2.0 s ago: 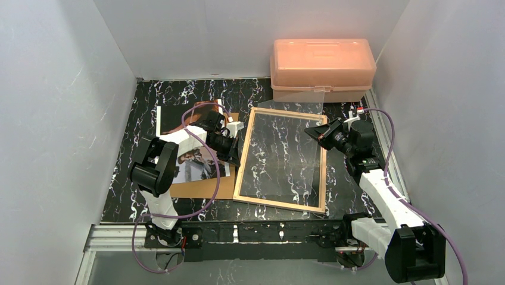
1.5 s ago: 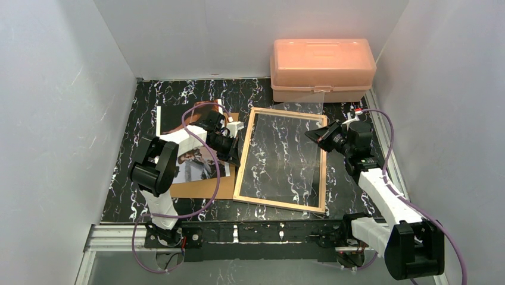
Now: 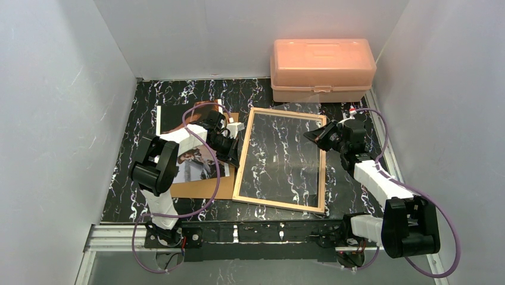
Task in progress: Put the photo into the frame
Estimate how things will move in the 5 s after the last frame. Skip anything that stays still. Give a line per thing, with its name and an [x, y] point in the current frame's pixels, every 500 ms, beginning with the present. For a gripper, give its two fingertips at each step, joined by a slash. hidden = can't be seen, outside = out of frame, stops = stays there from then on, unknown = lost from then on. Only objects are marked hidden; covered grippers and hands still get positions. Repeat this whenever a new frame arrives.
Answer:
robot's left gripper: [239, 166]/[239, 166] [238, 166]/[239, 167] [238, 167]/[239, 167] [238, 167]/[239, 167] [238, 167]/[239, 167] [238, 167]/[239, 167] [238, 167]/[239, 167] [238, 167]/[239, 167] [239, 167]/[239, 167] [238, 161]/[238, 161] [169, 121]/[180, 120]
robot's right gripper: [305, 134]/[305, 134] [306, 138]/[306, 138] [307, 142]/[307, 142] [305, 146]/[309, 149] [296, 147]/[311, 152] [294, 149]/[315, 153] [296, 153]/[317, 156] [299, 154]/[320, 156] [300, 154]/[321, 155] [290, 152]/[310, 152] [227, 143]/[247, 139]

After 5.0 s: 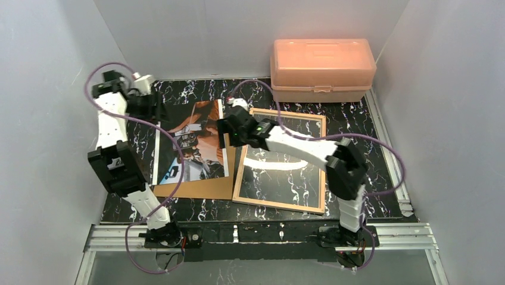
photo print with white back: [190, 142] [190, 142] [190, 142] [189, 141] [190, 141] [194, 143] [196, 145] [196, 145] [197, 144] [200, 127] [210, 112]
robot's left gripper: [160, 123]/[172, 121] [152, 152]/[159, 149] [152, 160]/[156, 159] [154, 162]/[156, 162] [157, 162]/[158, 162] [161, 162]/[162, 162] [161, 162]/[162, 162] [162, 163]/[163, 162] [163, 163]/[165, 162] [161, 117]/[179, 134] [171, 136]/[187, 160]
robot's right gripper: [222, 142]/[242, 139] [213, 149]/[232, 146] [212, 147]/[231, 147] [209, 145]/[227, 146] [208, 143]/[224, 146] [211, 148]/[225, 155] [212, 148]/[224, 156] [210, 148]/[219, 156] [218, 155]/[218, 155] [206, 129]/[206, 129] [214, 100]/[214, 100]

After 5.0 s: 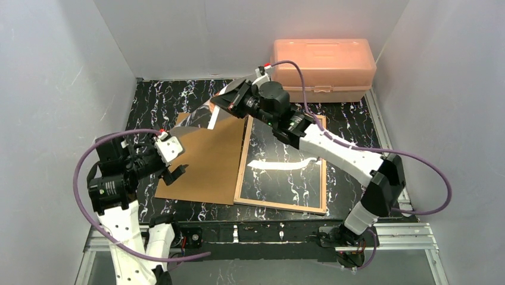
photo print with white back: [210, 112] [216, 121] [216, 122] [221, 127] [222, 131] [219, 132] [219, 133] [220, 136] [221, 138] [216, 129] [246, 130]
robot's left gripper: [173, 138]/[188, 162] [171, 125]/[187, 148] [179, 127]/[187, 140] [182, 126]/[183, 127] [184, 127]/[185, 128] [185, 128]/[186, 129] [185, 129]/[186, 130] [185, 131]/[186, 132] [185, 130]/[186, 131] [171, 104]/[186, 123] [150, 89]/[178, 104]
robot's right gripper: [212, 100]/[212, 100] [221, 108]/[221, 108] [217, 110]/[217, 110] [223, 109]/[232, 118] [255, 131]/[262, 112] [245, 147]/[250, 127] [245, 144]/[249, 127] [255, 147]/[259, 122] [245, 149]/[247, 131] [240, 133]/[240, 133] [267, 107]/[267, 107]

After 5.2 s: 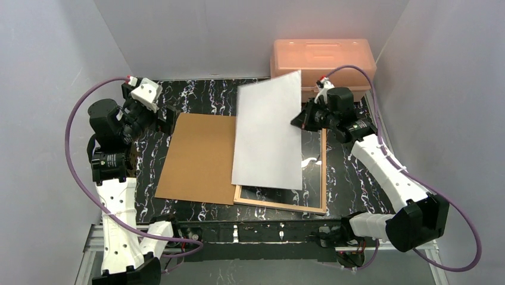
photo print with white back: [268, 133] [278, 149] [280, 156] [279, 155] [279, 155] [280, 156] [283, 159] [283, 160] [283, 160] [285, 160] [288, 160]
robot's left gripper: [152, 94]/[179, 109] [164, 112]/[187, 127] [172, 127]/[192, 141] [173, 130]/[192, 144] [174, 131]/[193, 145] [175, 133]/[194, 146] [175, 136]/[193, 148] [155, 136]/[175, 141] [148, 149]/[159, 149] [151, 155]/[159, 155] [156, 157]/[166, 156]
robot's right gripper: [291, 122]/[291, 122] [302, 137]/[302, 137] [304, 141]/[304, 141] [302, 141]/[302, 141] [301, 141]/[301, 141] [300, 142]/[309, 141] [310, 141]/[325, 140] [277, 140]/[293, 137] [215, 155]/[230, 151] [219, 159]/[234, 157] [228, 160]/[243, 159]

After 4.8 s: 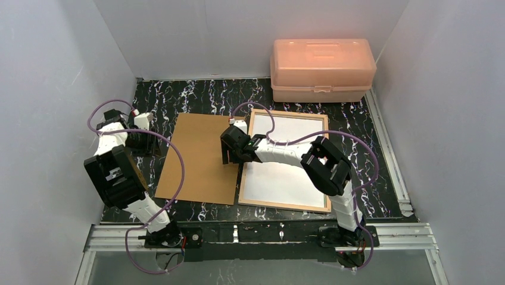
brown backing board: [203, 157] [203, 157] [203, 158] [203, 158] [206, 156] [216, 157] [226, 163] stops
robot's left gripper: [153, 156]/[162, 155] [160, 159]/[165, 158] [162, 153]/[165, 153] [166, 152]/[167, 152] [171, 153]/[171, 153] [182, 156]/[183, 157] [193, 160]/[194, 160] [194, 156]/[195, 156] [181, 164]/[183, 164] [187, 165]/[188, 166] [187, 165]/[188, 166]
robot's right gripper: [226, 160]/[241, 158] [227, 160]/[242, 159] [224, 159]/[240, 160] [221, 159]/[237, 161] [224, 149]/[239, 153] [238, 150]/[253, 155] [249, 153]/[263, 159] [257, 153]/[270, 158] [253, 160]/[266, 164] stops

